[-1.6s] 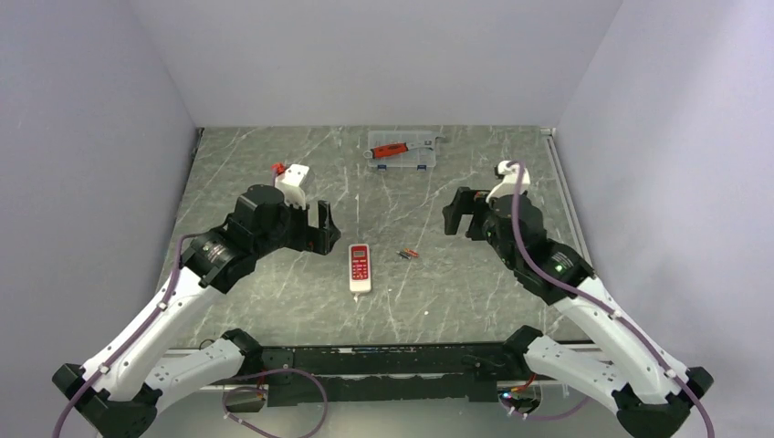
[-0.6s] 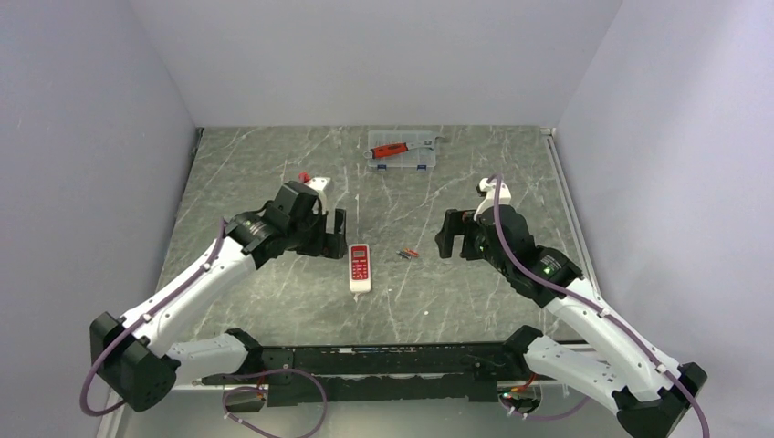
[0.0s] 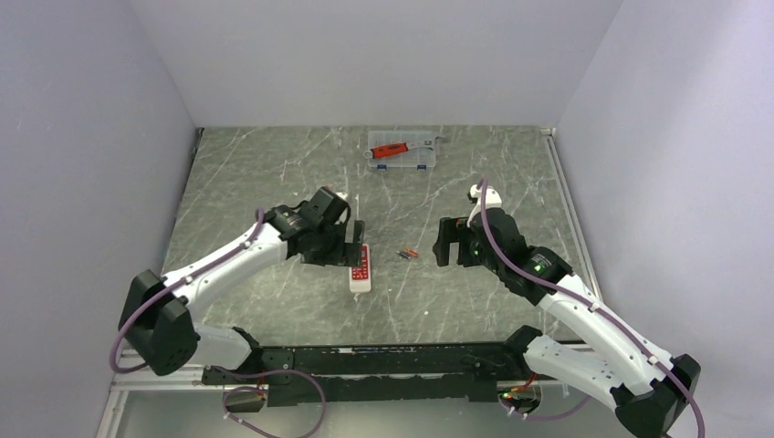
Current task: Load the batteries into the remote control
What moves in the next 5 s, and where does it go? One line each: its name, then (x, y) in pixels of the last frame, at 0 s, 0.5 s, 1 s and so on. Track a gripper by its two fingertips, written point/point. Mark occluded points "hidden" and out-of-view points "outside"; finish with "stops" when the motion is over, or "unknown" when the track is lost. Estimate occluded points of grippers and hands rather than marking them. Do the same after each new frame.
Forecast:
white and red remote control: (359, 269) (359, 269) (359, 269) (359, 269) (359, 269) (357, 269) (363, 265) (371, 259) stops
robot's left gripper: (326, 263)/(360, 264) (338, 263)/(372, 265) (341, 262)/(375, 264) (344, 262)/(374, 264) (346, 267)/(369, 268) (350, 268)/(367, 268) (357, 262)/(375, 260) (367, 258)/(382, 252) stops
robot's right gripper: (435, 248)/(470, 243) (436, 252)/(471, 248) (436, 253)/(471, 249) (435, 254)/(470, 249) (435, 254)/(469, 250) (435, 254)/(469, 250) (428, 258)/(460, 255) (410, 266)/(432, 264) (392, 273)/(412, 269) (379, 271)/(395, 266) (381, 274)/(388, 271)

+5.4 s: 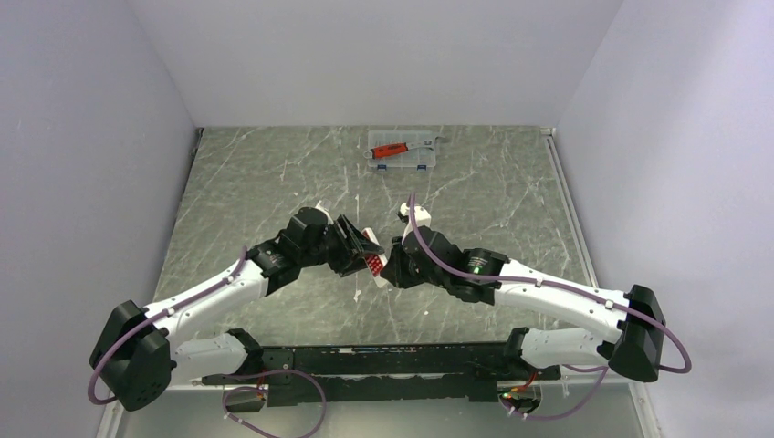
robot's left gripper: (371, 262)/(382, 250) (369, 268)/(388, 249) (358, 255)/(375, 234) (359, 262)/(373, 244) (362, 266)/(372, 251) (366, 260)/(369, 254) (367, 261)/(369, 256) (365, 260)/(367, 256) (362, 257)/(364, 254) (358, 254)/(361, 252) (355, 254)/(358, 253)
robot's right gripper: (384, 272)/(388, 271) (394, 270)/(398, 268) (401, 276)/(404, 273) (401, 275)/(404, 272) (399, 273)/(402, 269) (399, 274)/(401, 270) (400, 275)/(402, 272) (400, 281)/(408, 268) (401, 291)/(417, 266) (407, 266)/(431, 243) (400, 263)/(425, 245)

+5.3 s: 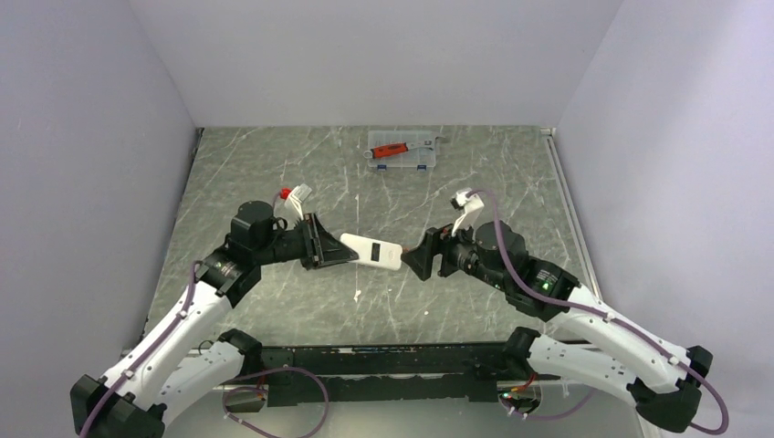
white battery cover: (393, 256) (395, 254) (396, 252) (398, 250) (396, 251) (395, 252) (395, 250) (398, 250) (400, 252) (405, 254) (412, 257)
robot's right gripper: (403, 254)/(427, 243) (400, 255)/(416, 253) (397, 251)/(408, 250) (394, 248)/(401, 247) (394, 248)/(399, 248) (393, 248)/(398, 248) (393, 247)/(396, 247) (395, 247)/(398, 247) (397, 249)/(401, 249) (403, 251)/(406, 250) (409, 251)/(409, 251)

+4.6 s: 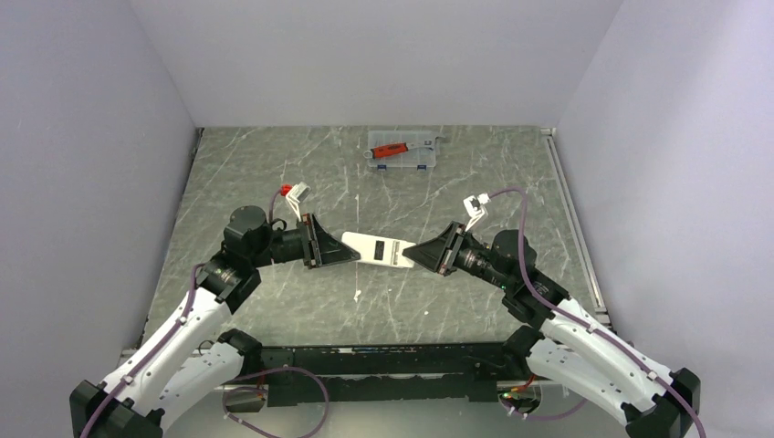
white and red remote control: (375, 249) (371, 249) (367, 248) (365, 250) (364, 251) (364, 252) (365, 252) (365, 252) (365, 252) (364, 256) (364, 265)
white battery cover: (406, 254) (414, 258) (421, 262) (424, 270) (429, 280) (433, 286) stops
robot's left gripper: (357, 254)/(358, 253) (356, 253)/(358, 252) (352, 253)/(354, 252) (349, 255)/(352, 254) (349, 257)/(351, 257) (349, 256)/(352, 256) (350, 256)/(353, 255) (350, 256)/(353, 255) (350, 256)/(352, 255) (350, 259)/(352, 258) (349, 269)/(352, 268)
robot's right gripper: (404, 251)/(407, 251) (409, 251)/(410, 251) (419, 258)/(420, 258) (420, 266)/(421, 266) (427, 277)/(428, 277) (432, 280)/(433, 281) (434, 283)/(435, 284) (435, 283)/(438, 285) (437, 283)/(447, 288) (443, 275)/(455, 280) (438, 269)/(449, 274)

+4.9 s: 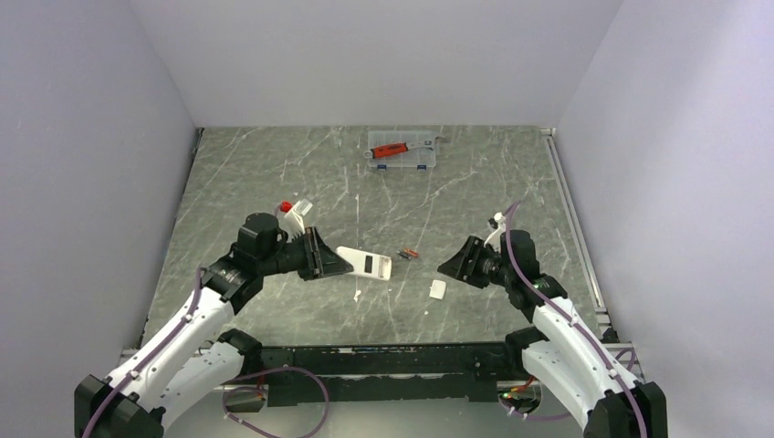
white and red remote control: (364, 264) (364, 275) (367, 276) (368, 280) (366, 282) (363, 288) stops
robot's left gripper: (349, 268)/(352, 267) (351, 278)/(354, 277) (355, 281)/(358, 279) (356, 283)/(359, 280) (353, 287)/(357, 283) (342, 301)/(354, 292) (332, 309)/(347, 298) (330, 284)/(337, 281) (339, 278)/(339, 278) (342, 280)/(342, 280) (345, 285)/(345, 285)
robot's right gripper: (439, 268)/(451, 273) (429, 274)/(440, 277) (424, 276)/(436, 279) (424, 277)/(436, 280) (424, 277)/(436, 280) (423, 278)/(436, 281) (419, 284)/(432, 286) (409, 293)/(413, 293) (397, 298)/(398, 298) (389, 301)/(390, 300) (385, 300)/(386, 300)

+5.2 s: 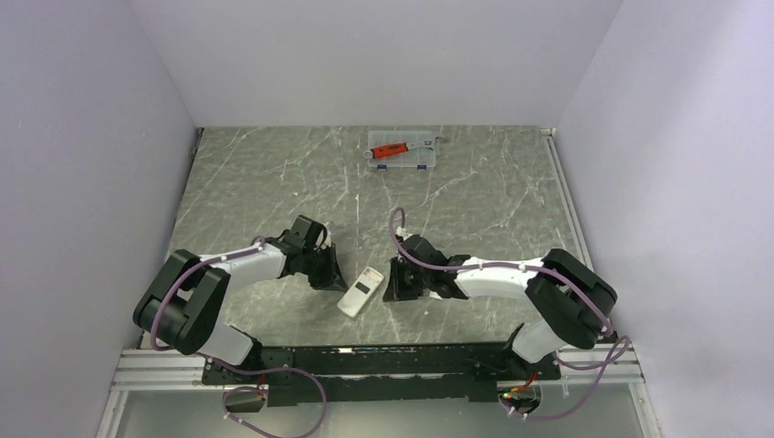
robot's left gripper: (347, 288)/(347, 288) (350, 296)/(350, 296) (347, 295)/(347, 295) (335, 298)/(343, 296) (327, 298)/(344, 294) stops
robot's right gripper: (384, 298)/(384, 298) (378, 287)/(379, 287) (389, 266)/(397, 265) (404, 245)/(414, 243) (414, 259)/(424, 255) (413, 259)/(424, 254) (413, 258)/(423, 252) (412, 258)/(418, 255) stops

